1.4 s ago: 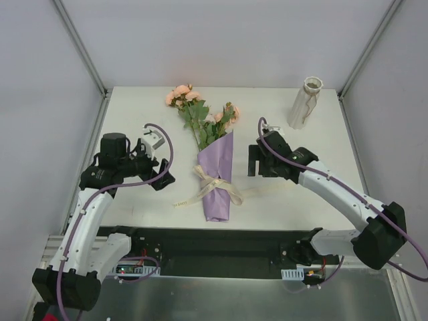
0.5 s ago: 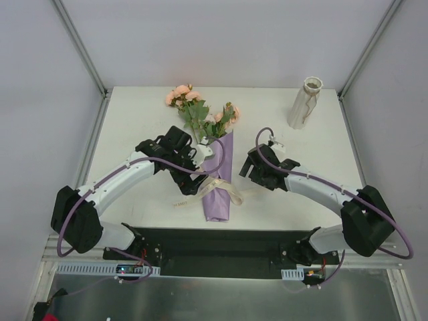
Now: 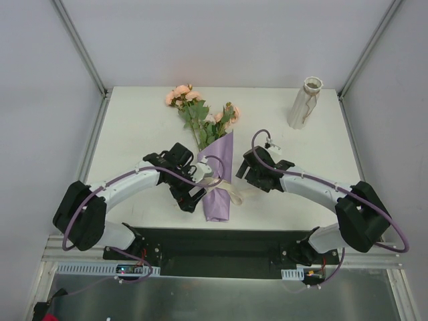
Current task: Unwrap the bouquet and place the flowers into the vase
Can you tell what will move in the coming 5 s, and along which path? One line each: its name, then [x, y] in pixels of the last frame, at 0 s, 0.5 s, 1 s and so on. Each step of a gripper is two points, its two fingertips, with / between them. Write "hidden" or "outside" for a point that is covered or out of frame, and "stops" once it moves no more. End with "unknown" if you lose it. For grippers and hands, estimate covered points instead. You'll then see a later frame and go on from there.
robot's left gripper: [184, 192]/[194, 210] [195, 186]/[203, 203] [198, 187]/[199, 187] [197, 185]/[197, 186] [196, 184]/[196, 185] [196, 182]/[197, 183] [192, 181]/[192, 181] stops
robot's right gripper: [240, 175]/[258, 184] [240, 177]/[256, 187] [233, 183]/[248, 192] [235, 185]/[252, 197] [229, 186]/[244, 197] [240, 187]/[240, 187] [259, 172]/[269, 181] [251, 172]/[263, 180] [246, 179]/[259, 186] [243, 180]/[251, 184] [247, 181]/[247, 181]

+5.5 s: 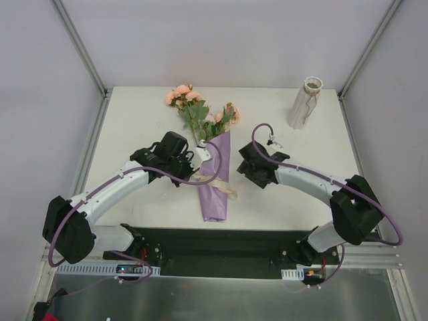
robot's left gripper: [188, 179]/[189, 179] [182, 179]/[182, 180] [178, 179]/[178, 179] [156, 168]/[156, 169] [114, 157]/[123, 162] [144, 136]/[164, 152] [184, 134]/[198, 148] [178, 136]/[193, 148] [148, 154]/[167, 161] stops
robot's right gripper: [242, 171]/[255, 181] [225, 181]/[236, 189] [229, 182]/[229, 182] [253, 175]/[253, 175] [310, 161]/[310, 161] [305, 148]/[326, 162] [238, 163]/[256, 165] [198, 205]/[213, 187] [208, 225]/[213, 202] [207, 220]/[210, 200] [204, 215]/[207, 197]

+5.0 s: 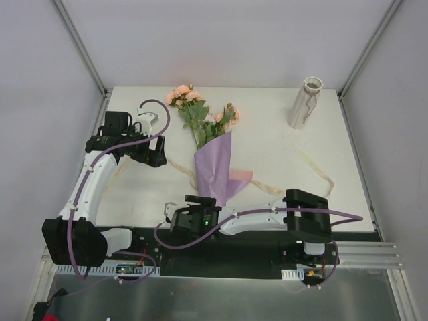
robot's left gripper: [146, 153]/[166, 160] [146, 153]/[166, 161] [146, 154]/[166, 162] [146, 155]/[166, 163] [147, 155]/[167, 163] [147, 155]/[166, 163] [147, 155]/[166, 163] [147, 155]/[166, 163] [147, 154]/[166, 163] [147, 146]/[166, 156] [151, 144]/[170, 155]
robot's right gripper: [205, 215]/[207, 198] [208, 217]/[210, 200] [209, 215]/[211, 201] [205, 203]/[209, 194] [213, 198]/[227, 187] [204, 213]/[218, 197] [209, 203]/[220, 186] [203, 196]/[211, 183] [208, 180]/[227, 171] [212, 185]/[238, 183] [252, 156]/[280, 162]

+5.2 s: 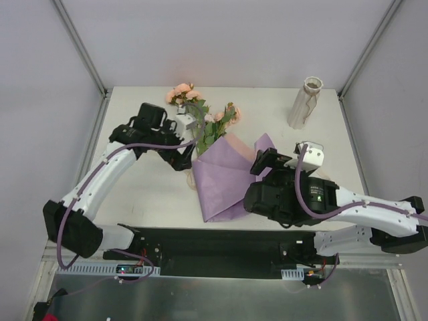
purple and pink wrapping paper: [231, 179] [234, 182] [238, 184] [242, 187] [241, 187] [234, 187] [226, 189] stops
robot's left gripper: [177, 149]/[191, 165] [202, 146]/[214, 162] [166, 130]/[183, 142] [150, 126]/[170, 137] [147, 127]/[168, 138] [125, 120]/[150, 126] [98, 122]/[130, 126] [134, 125]/[157, 133] [178, 152]/[190, 159] [184, 169]/[192, 174] [188, 167]/[189, 167]
robot's right gripper: [261, 149]/[288, 157] [273, 146]/[300, 150] [250, 166]/[271, 168] [249, 173]/[260, 175] [245, 164]/[245, 164] [182, 147]/[182, 147] [135, 166]/[149, 164] [186, 142]/[204, 142] [231, 143]/[248, 143] [251, 135]/[266, 137] [256, 135]/[271, 138]

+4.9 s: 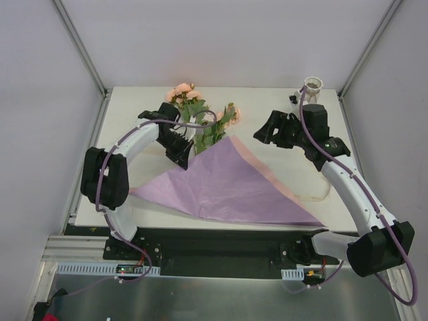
purple and pink wrapping paper: [226, 188] [227, 188] [222, 194] [218, 204] [216, 221] [216, 229] stops
robot's left gripper: [187, 168]/[188, 168] [188, 186]/[188, 186] [178, 209]/[173, 225] [183, 168]/[182, 200] [187, 163]/[191, 191] [178, 167]/[185, 194] [178, 171]/[184, 196] stops
robot's right gripper: [255, 135]/[270, 138] [259, 129]/[274, 132] [230, 161]/[243, 159] [229, 234]/[239, 226] [248, 187]/[265, 183] [283, 108]/[308, 114] [312, 82]/[331, 93] [312, 88]/[327, 98] [314, 83]/[328, 92] [317, 87]/[324, 93] [318, 89]/[319, 89]

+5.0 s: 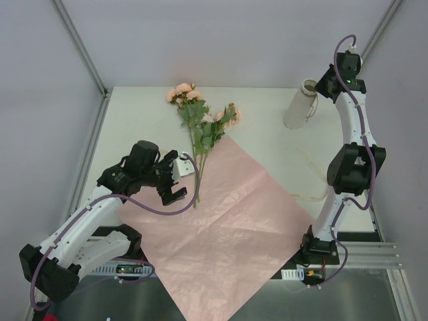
white ribbed vase: [300, 105] [290, 119] [280, 137] [277, 143] stops
robot's left gripper: [179, 171]/[185, 196] [179, 171]/[185, 196] [178, 169]/[186, 194] [178, 161]/[187, 186] [169, 158]/[182, 181] [151, 145]/[171, 161] [152, 167]/[169, 181] [152, 168]/[169, 184] [152, 169]/[169, 186] stops
robot's right gripper: [318, 89]/[319, 89] [307, 99]/[308, 99] [293, 120]/[294, 120] [292, 128]/[293, 128] [282, 121]/[303, 121] [228, 133]/[246, 127] [203, 161]/[215, 156] [203, 159]/[214, 157] [204, 156]/[214, 156] [209, 157]/[218, 157] [208, 155]/[214, 155]

